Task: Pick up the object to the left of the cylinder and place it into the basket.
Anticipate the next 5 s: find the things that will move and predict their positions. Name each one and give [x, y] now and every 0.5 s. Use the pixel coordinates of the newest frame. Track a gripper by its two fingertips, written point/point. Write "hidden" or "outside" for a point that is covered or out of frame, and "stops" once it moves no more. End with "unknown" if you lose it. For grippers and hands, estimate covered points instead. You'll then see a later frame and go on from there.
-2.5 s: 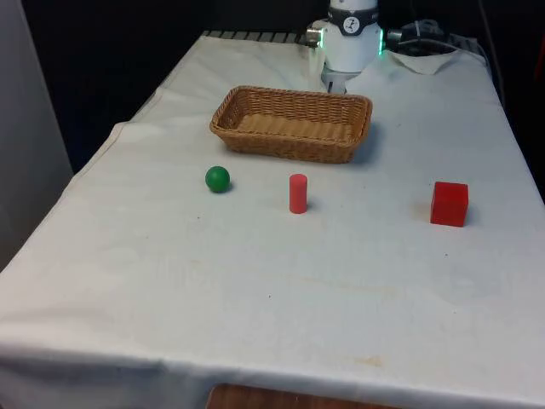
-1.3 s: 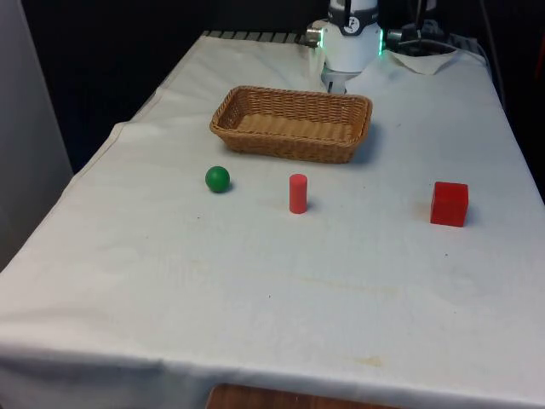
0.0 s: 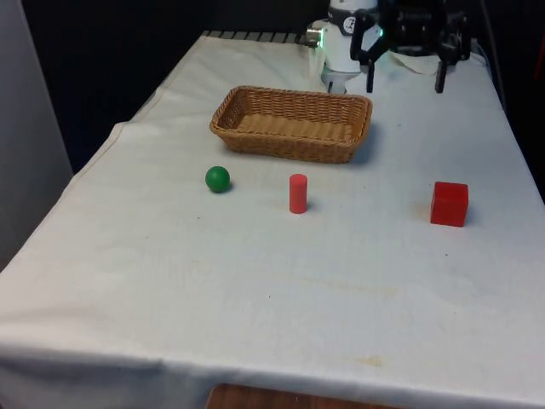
red cube: [450, 204] [450, 204] [450, 204] [450, 204] [450, 204] [450, 204] [446, 204] [445, 203] [444, 195] [442, 180] [440, 165]
black two-finger gripper: [370, 92]/[439, 93] [391, 110]/[459, 110] [411, 128]/[479, 127] [419, 149]/[486, 148] [419, 171]/[483, 170] [418, 193]/[481, 193] [421, 206]/[469, 207] [423, 212]/[462, 213] [422, 204]/[462, 206] [420, 189]/[461, 190] [417, 175]/[459, 175]

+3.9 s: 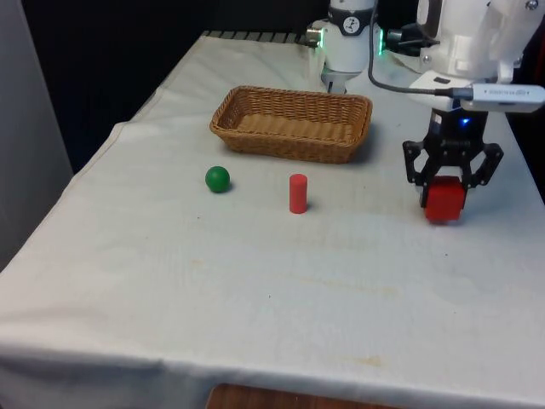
red cube: [445, 199] [443, 183] [441, 168] [439, 153] [425, 138] [410, 124] [392, 113] [375, 107] [357, 101] [341, 98] [329, 99]
black two-finger gripper: [422, 207]/[462, 209] [420, 192]/[461, 193] [418, 178]/[460, 178] [416, 163]/[458, 163] [403, 148]/[445, 148] [389, 135]/[429, 134] [372, 125]/[411, 123] [356, 118]/[393, 116] [339, 112]/[375, 110] [324, 108]/[359, 106] [312, 109]/[345, 107]

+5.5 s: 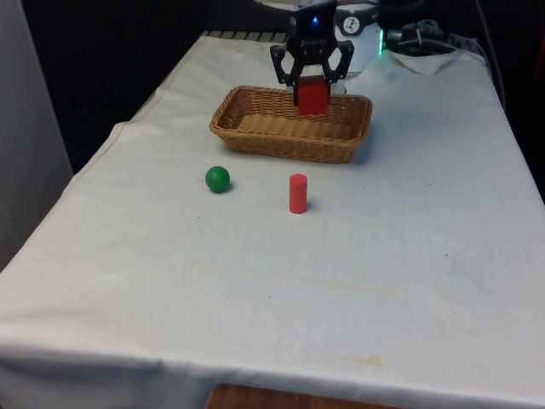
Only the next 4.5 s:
red cube: [313, 95] [302, 100] [292, 107] [286, 113] [283, 118] stops
black two-finger gripper: [295, 106]/[329, 104] [285, 110]/[318, 109] [275, 116]/[307, 115] [270, 122]/[300, 121] [265, 124]/[300, 123] [261, 120]/[305, 119] [260, 117]/[307, 115] [259, 113]/[309, 112] [259, 112]/[312, 110] [260, 111]/[314, 110]

